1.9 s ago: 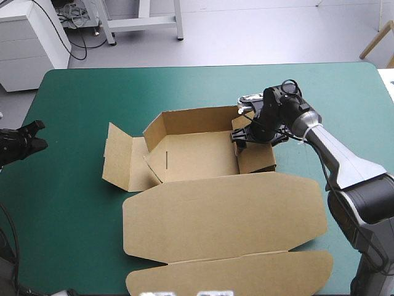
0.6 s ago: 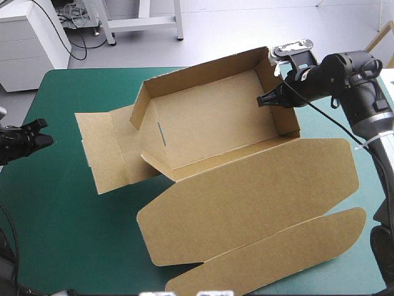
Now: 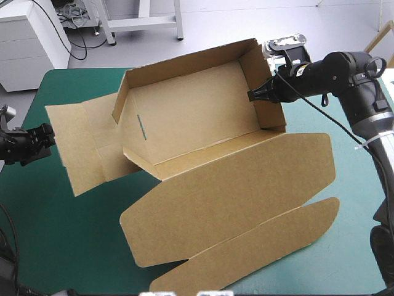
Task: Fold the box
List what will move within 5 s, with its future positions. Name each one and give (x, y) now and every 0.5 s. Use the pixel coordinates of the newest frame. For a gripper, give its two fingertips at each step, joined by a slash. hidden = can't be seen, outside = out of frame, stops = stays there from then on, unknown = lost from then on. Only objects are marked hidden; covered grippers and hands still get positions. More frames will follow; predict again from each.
brown cardboard box: (203, 162) (205, 155) (211, 151) (219, 154) (222, 155) (225, 153) (216, 158) (213, 159) (215, 164) (209, 184) (209, 199)
left gripper: (62, 141)/(60, 138) (91, 135)/(90, 132) (122, 127)/(121, 123) (132, 120)/(130, 116) (153, 120)/(152, 115) (166, 115)/(166, 111) (161, 116)/(157, 101) (162, 120)/(159, 99) (148, 120)/(143, 116) (153, 128)/(147, 127) (162, 139)/(156, 138)
right gripper: (263, 96)/(269, 94) (262, 92)/(267, 90) (262, 90)/(268, 88) (262, 90)/(267, 89) (261, 91)/(267, 89) (265, 92)/(270, 90) (251, 95)/(257, 94) (247, 97)/(253, 95) (251, 101)/(256, 99) (255, 123)/(261, 122) (259, 143)/(265, 141)

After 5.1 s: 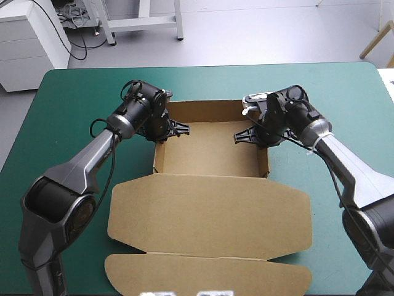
brown cardboard box: (209, 202) (214, 200) (218, 198) (219, 197) (219, 197) (219, 197) (219, 197) (219, 198) (223, 200) (308, 150) (327, 146)
left gripper: (164, 141)/(158, 141) (168, 144)/(155, 142) (172, 146)/(152, 143) (168, 137)/(140, 130) (153, 115)/(128, 102) (136, 97)/(115, 78) (69, 167)/(73, 138) (55, 219)/(64, 185) stops
right gripper: (260, 146)/(266, 145) (253, 148)/(268, 145) (247, 149)/(271, 144) (246, 144)/(275, 138) (251, 135)/(282, 128) (256, 126)/(287, 119) (245, 138)/(276, 130) (239, 145)/(268, 137) (252, 143)/(260, 140) (365, 112)/(371, 111) (381, 110)/(389, 113)

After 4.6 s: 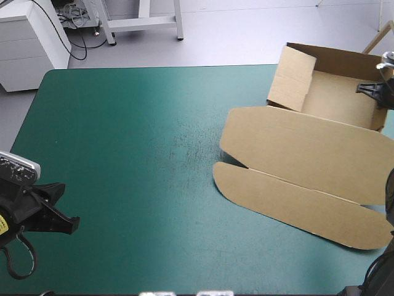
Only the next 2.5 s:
brown cardboard box: (318, 144) (328, 146) (339, 149) stops
left gripper: (55, 219)/(64, 185) (53, 218)/(62, 184) (52, 217)/(61, 183) (51, 215)/(59, 183) (53, 219)/(61, 188) (62, 239)/(69, 207)
right gripper: (379, 108)/(385, 108) (381, 110)/(389, 113) (384, 113)/(393, 119) (356, 114)/(363, 106) (324, 127)/(329, 105) (312, 176)/(314, 150)

